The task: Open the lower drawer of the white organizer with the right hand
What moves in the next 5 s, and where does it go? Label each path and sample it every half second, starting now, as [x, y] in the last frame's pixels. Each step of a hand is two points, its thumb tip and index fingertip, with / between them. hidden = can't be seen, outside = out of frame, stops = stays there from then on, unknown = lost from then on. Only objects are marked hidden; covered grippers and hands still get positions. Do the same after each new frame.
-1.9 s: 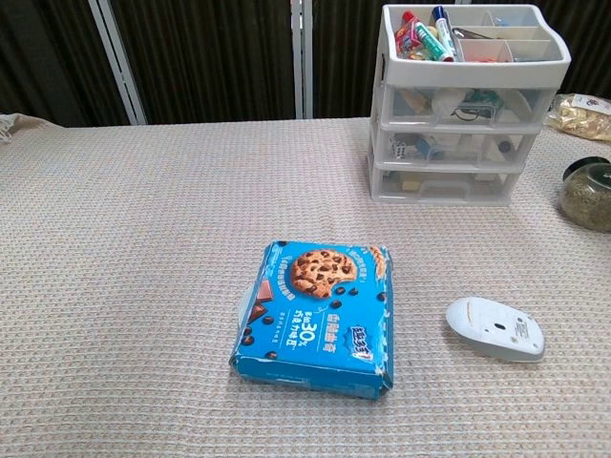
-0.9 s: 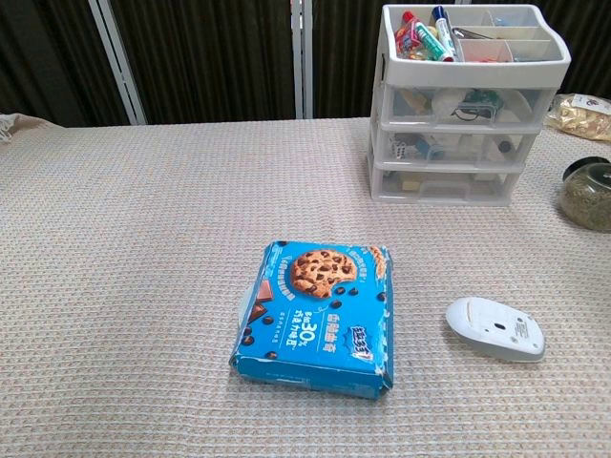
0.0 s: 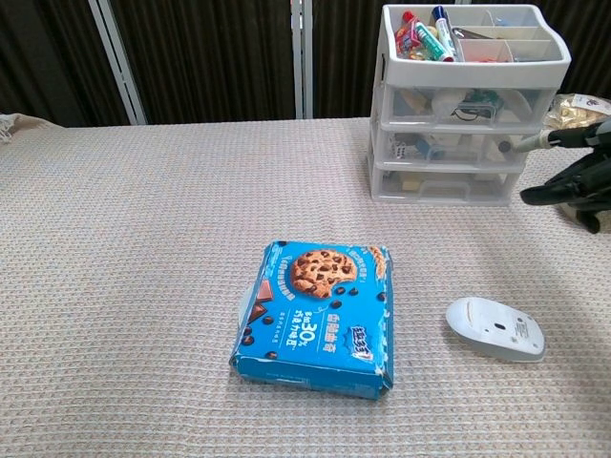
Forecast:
small white bottle: [466, 144] [466, 144] [466, 144] [466, 144] [466, 144] [466, 144] [466, 144] [466, 144] [464, 144] [462, 148] [463, 158]
right robot hand: [515, 148]/[522, 196] [483, 164]/[476, 191] [457, 169]/[448, 186] [464, 167]/[439, 172] [460, 164]/[445, 161] [460, 162]/[449, 156] [451, 162]/[445, 154] [436, 161]/[433, 153] [427, 160]/[426, 151] [425, 164]/[423, 156] [428, 173]/[421, 170]

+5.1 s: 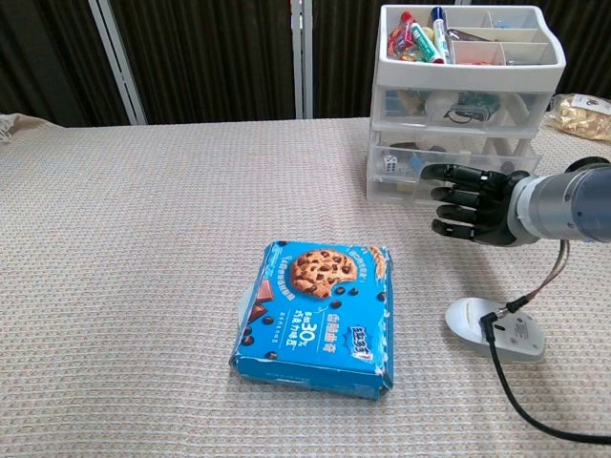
clear plastic drawer with dice: [450, 153] [452, 156] [452, 155] [453, 155] [453, 153] [453, 153] [453, 153] [453, 153] [453, 153] [453, 159] [458, 177]
small white bottle: [463, 160] [465, 163] [465, 162] hidden [465, 164] [465, 164] [465, 164] [465, 164] [465, 164] [465, 169] [472, 191]
right robot hand: [429, 175]/[421, 174] [435, 177]/[426, 177] [457, 161]/[439, 167] [461, 116]/[444, 146] [483, 117]/[482, 152] [524, 133]/[540, 180] [536, 136]/[553, 194] [530, 148]/[546, 198] [516, 156]/[528, 196] [511, 177]/[520, 198] [524, 198]/[541, 217]

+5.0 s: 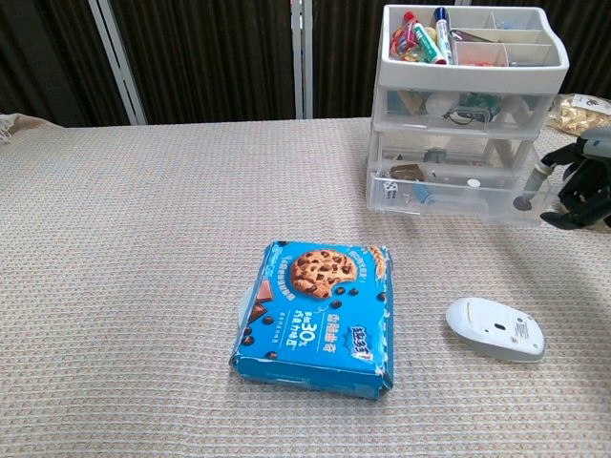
right robot hand: [524, 198]/[541, 217] [527, 210]/[548, 230] [515, 164]/[536, 210] [494, 133]/[508, 176] [465, 151]/[480, 186] [451, 156]/[467, 187] [447, 161]/[462, 189] [446, 174]/[459, 198] [447, 183]/[459, 203] [449, 189]/[462, 203] [457, 191]/[475, 206]

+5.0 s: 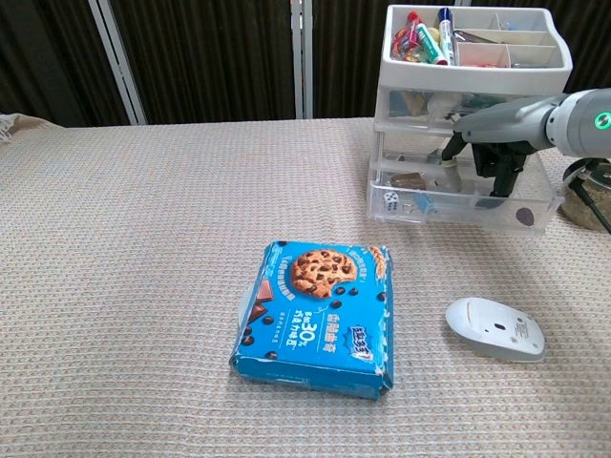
small white bottle: [475, 198] [476, 199] [476, 199] [476, 199] [475, 193] [475, 177] [506, 151] [603, 151] hidden hidden hidden
right robot hand: [457, 191]/[475, 206] [466, 192]/[485, 211] [469, 192]/[487, 211] [470, 191]/[483, 209] [470, 187]/[477, 201] [468, 170]/[475, 187] [500, 143]/[507, 161] [601, 139]/[609, 162] outside outside outside

